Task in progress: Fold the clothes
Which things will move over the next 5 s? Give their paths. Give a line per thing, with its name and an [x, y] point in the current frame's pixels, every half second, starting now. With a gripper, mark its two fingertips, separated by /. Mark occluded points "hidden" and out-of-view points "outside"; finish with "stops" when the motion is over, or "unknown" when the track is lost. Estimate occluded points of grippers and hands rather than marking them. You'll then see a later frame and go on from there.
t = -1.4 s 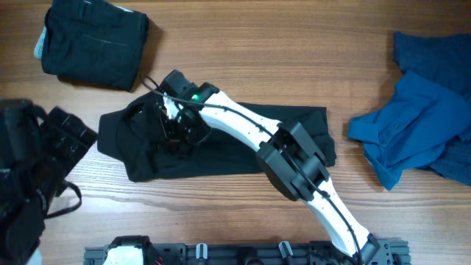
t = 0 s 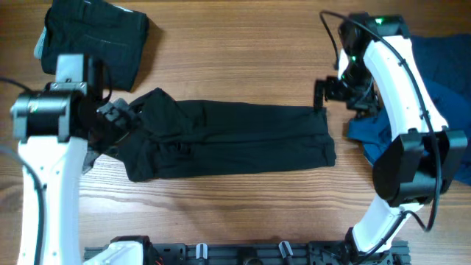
robot's left gripper: [92, 155]/[130, 127] [103, 148]/[140, 121] [104, 147]/[140, 120] [104, 145]/[140, 118] stops
robot's right gripper: [317, 114]/[355, 119] [307, 114]/[333, 119] [299, 102]/[299, 102] [302, 110]/[302, 110] [306, 125]/[307, 125] [319, 132]/[319, 132] [301, 106]/[304, 106] [303, 108]/[305, 108] [303, 113]/[305, 113] [304, 116]/[307, 116] [315, 129]/[318, 129]

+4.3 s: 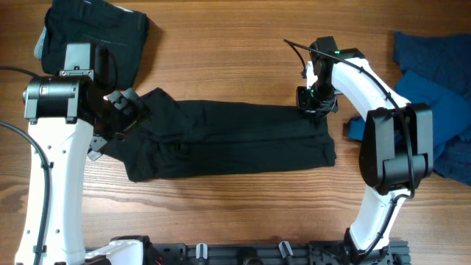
black polo shirt: [213, 138] [213, 138] [213, 138] [213, 138] [213, 138] [213, 138] [213, 138] [213, 138] [213, 138] [212, 138] [223, 138]
robot's right gripper: [303, 115]/[306, 115] [310, 124]/[312, 124] [319, 136]/[324, 136] [316, 132]/[324, 132] [321, 138]/[326, 139] [316, 117]/[352, 122] [314, 125]/[345, 131] [309, 133]/[338, 141] [306, 137]/[333, 146] [308, 143]/[311, 144] [318, 144]/[318, 145]

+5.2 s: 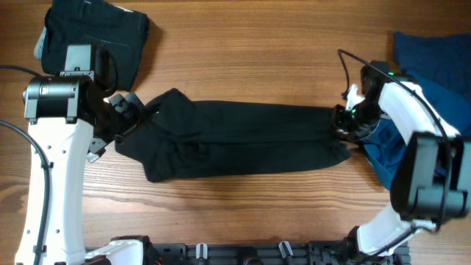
black polo shirt: [229, 138] [231, 137] [214, 137] stops
robot's right gripper: [331, 138]/[332, 138] [328, 128]/[328, 128] [276, 131]/[278, 131] [245, 138]/[271, 140] [244, 119]/[275, 123] [246, 120]/[273, 133] [247, 120]/[249, 121] [206, 116]/[206, 116] [269, 106]/[269, 106] [262, 120]/[262, 120] [234, 125]/[234, 125]

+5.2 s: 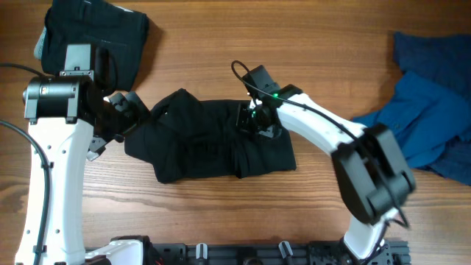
black polo shirt: [211, 137] [211, 137] [211, 137] [205, 139] stops
robot's left gripper: [104, 144]/[142, 119] [104, 143]/[142, 119] [104, 144]/[142, 119] [104, 144]/[142, 119] [104, 143]/[142, 118] [104, 138]/[142, 114] [105, 135]/[138, 114] [107, 128]/[136, 106] [104, 127]/[132, 108] [122, 141]/[147, 123] [128, 141]/[152, 123]
robot's right gripper: [239, 131]/[239, 131] [253, 136]/[259, 136] [244, 143]/[248, 144] [225, 159]/[227, 159] [229, 153]/[232, 154] [215, 143]/[246, 150] [234, 124]/[264, 132] [264, 104]/[293, 114] stops

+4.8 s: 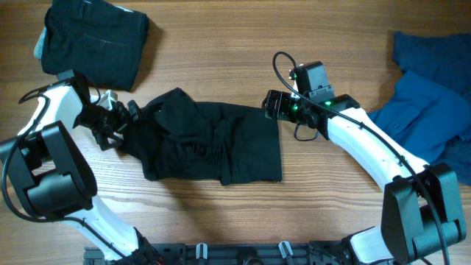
black polo shirt: [202, 140] [203, 140] [203, 140] [204, 139] [204, 139] [206, 140] [209, 141] [200, 143] [181, 141] [172, 139] [181, 138]
robot's left gripper: [125, 142]/[149, 123] [132, 143]/[155, 125] [135, 131]/[155, 114] [120, 131]/[137, 111] [140, 125]/[161, 109] [147, 128]/[156, 121] [151, 133]/[151, 132] [138, 135]/[138, 135] [114, 131]/[114, 131] [111, 122]/[111, 122] [128, 120]/[128, 120]

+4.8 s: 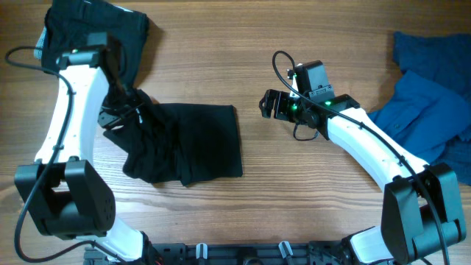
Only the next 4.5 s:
black polo shirt: [179, 141] [184, 135] [196, 135] [197, 137] stops
robot's left gripper: [125, 122]/[125, 122] [131, 110]/[131, 110] [163, 109]/[167, 108] [201, 111]/[205, 110] [196, 112]/[207, 109] [110, 114]/[142, 87] [118, 122]/[149, 96] [130, 135]/[159, 111] stops
robot's right gripper: [261, 105]/[292, 111] [261, 110]/[291, 116] [260, 110]/[290, 116] [260, 110]/[290, 116] [246, 103]/[273, 108] [220, 126]/[239, 131] [216, 146]/[238, 158] [214, 134]/[233, 149] [224, 136]/[236, 146] [229, 141]/[229, 141]

